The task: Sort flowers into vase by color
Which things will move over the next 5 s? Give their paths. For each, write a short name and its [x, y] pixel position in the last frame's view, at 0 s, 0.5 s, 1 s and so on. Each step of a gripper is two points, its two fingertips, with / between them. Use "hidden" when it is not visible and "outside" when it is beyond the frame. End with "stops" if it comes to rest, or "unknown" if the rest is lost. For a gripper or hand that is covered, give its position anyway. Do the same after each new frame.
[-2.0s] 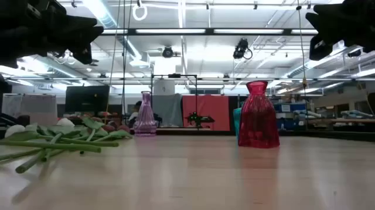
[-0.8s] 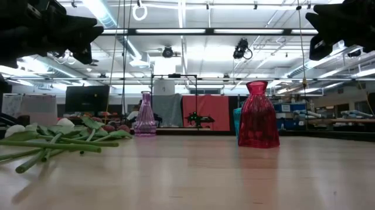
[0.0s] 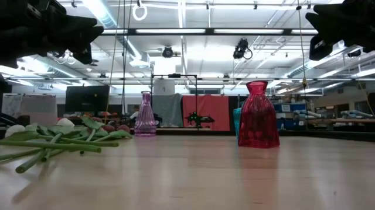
robot's left gripper: [103, 30]/[97, 23] [103, 30]/[97, 23] [103, 30]/[97, 23] [104, 24]/[98, 14] [101, 14]/[95, 3] [106, 22]/[101, 12] [129, 16]/[127, 6] [124, 59]/[129, 51] [91, 107]/[99, 103] [81, 120]/[89, 119] [75, 136]/[90, 135]
robot's right gripper: [313, 11]/[307, 17] [313, 10]/[307, 17] [313, 11]/[307, 17] [313, 11]/[307, 17] [309, 1]/[303, 8] [304, 3]/[300, 11] outside [243, 8]/[241, 13] [238, 24]/[236, 28] [236, 28]/[234, 32] [235, 25]/[233, 29]

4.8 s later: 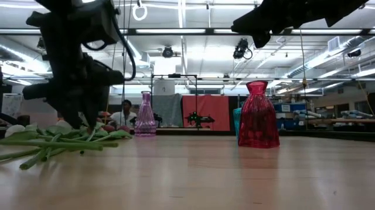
red tulip: [91, 136] [92, 137] [95, 137] [97, 136] [100, 136] [101, 136] [105, 134] [112, 113] [123, 88] [131, 77] [152, 56]
red tulip: [80, 135] [83, 137] [85, 137] [87, 137] [89, 137] [91, 137] [93, 137] [98, 123] [110, 123] [128, 135] [130, 138]
white tulip: [42, 139] [45, 139] [46, 139] [48, 139] [49, 139] [50, 139] [42, 140] [28, 142] stops
white tulip: [53, 140] [59, 139] [62, 139] [64, 139] [67, 139] [66, 138] [57, 139] [28, 130] [13, 132] [12, 137] [12, 137]
pink tulip: [49, 139] [49, 139] [50, 139] [51, 139] [52, 139] [52, 139] [44, 139] [32, 138] [29, 138] stops
pink tulip: [69, 139] [70, 139] [71, 139] [72, 139] [73, 139] [73, 139] [68, 139] [61, 138] stops
robot's left gripper: [78, 130]/[93, 128] [83, 138]/[95, 137] [82, 139]/[95, 138] [96, 131]/[108, 129] [101, 128]/[114, 126] [99, 142]/[111, 141] [107, 137]/[108, 137] [109, 122]/[110, 122] [126, 87]/[127, 87] [133, 84]/[134, 84] [161, 57]/[161, 56]

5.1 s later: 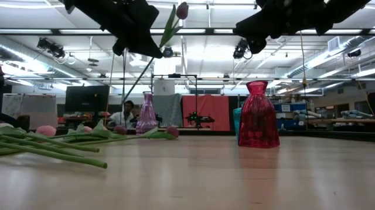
red tulip: [157, 51] [158, 37] [166, 30] [183, 22] [221, 9] [236, 6] [232, 18] [225, 36] [230, 40] [231, 54] [231, 67]
robot's left gripper: [162, 56]/[162, 56] [165, 37]/[166, 37] [157, 43]/[157, 43] [192, 26]/[192, 25] outside outside [235, 5]/[236, 4] [229, 34]/[230, 34] [236, 37]/[236, 37] [243, 54]/[244, 54] [242, 72]/[248, 69]
robot's right gripper: [237, 26]/[234, 31] [235, 7]/[232, 11] [237, 8]/[234, 12] [245, 27]/[244, 30] [251, 32]/[251, 35] [251, 26]/[251, 29] [252, 26]/[251, 29] [256, 18]/[255, 22] [257, 13]/[255, 17] [257, 12]/[256, 16] [258, 17]/[256, 20]

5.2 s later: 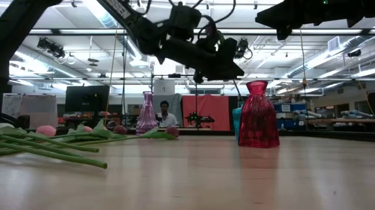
red tulip: [231, 73] [230, 69] [230, 69] [230, 69] [230, 69] [230, 69] [230, 69] [236, 65] [241, 60] stops
red tulip: [129, 138] [129, 138] [129, 138] [131, 137] [136, 136] [157, 110] [180, 80] [197, 60] [203, 46] [203, 48] [213, 53]
robot's left gripper: [237, 75]/[244, 72] [192, 78]/[199, 76] [136, 109]/[144, 110] [129, 128]/[139, 128] [128, 145]/[132, 145] [141, 105]/[142, 105] [187, 87]/[187, 87] [202, 55]/[202, 55] [208, 39]/[208, 39] [203, 45]/[203, 45] [217, 48]/[217, 48]
robot's right gripper: [258, 16]/[256, 20] [258, 11]/[256, 15] [259, 7]/[257, 11] [255, 13]/[253, 17] [253, 13]/[251, 17] [257, 11]/[255, 15] [257, 11]/[255, 15] [259, 19]/[257, 23] [264, 12]/[263, 16] stops

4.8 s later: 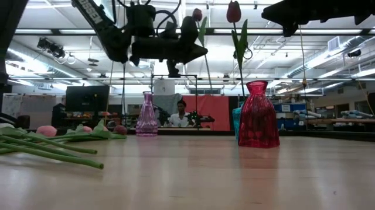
red tulip: [205, 54] [226, 51] [233, 60] [237, 68] [234, 72] [228, 73] [223, 73] stops
red tulip: [80, 136] [80, 136] [80, 136] [80, 136] [80, 136] [80, 136] [80, 136] [80, 136] [82, 136] [87, 136] [91, 136]
robot's left gripper: [208, 50]/[208, 50] [229, 44]/[229, 44] [239, 58]/[239, 58] [244, 64]/[244, 64] [240, 75]/[245, 72] [225, 77]/[229, 75] [210, 89]/[213, 88] [182, 77]/[184, 76] [124, 102]/[128, 103] [109, 131]/[114, 134] [116, 137]/[117, 137]
robot's right gripper: [264, 12]/[262, 15] [263, 12]/[262, 16] [263, 14]/[261, 18] [256, 23]/[255, 27] [256, 23]/[255, 26] [257, 21]/[255, 24] stops

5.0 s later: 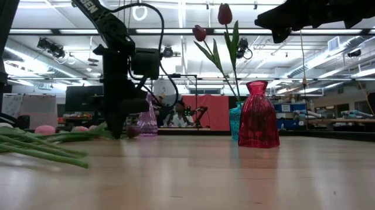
red tulip: [233, 62] [233, 62] [233, 62] [233, 62] [233, 62] [233, 62] [233, 62] [236, 65] [241, 67] [247, 66] [257, 65]
red tulip: [222, 72] [222, 72] [222, 72] [222, 72] [222, 72] [222, 72] [222, 72] [229, 76] [235, 77] [237, 76] [238, 75]
red tulip: [91, 136] [132, 87] [174, 38] [197, 11] [201, 3] [208, 2] [222, 14] [233, 35] [239, 45] [242, 48] [243, 50]
robot's left gripper: [116, 137]/[117, 137] [137, 95]/[137, 95] [206, 4]/[206, 3] outside outside outside outside [233, 14]/[233, 14] [235, 19]/[236, 18] [236, 27]/[242, 21] [242, 23]/[248, 17]
robot's right gripper: [258, 19]/[256, 22] [257, 19]/[256, 23] [257, 16]/[255, 20] [259, 20]/[256, 24] [263, 22]/[261, 25] [263, 20]/[261, 23] [267, 14]/[265, 18] stops

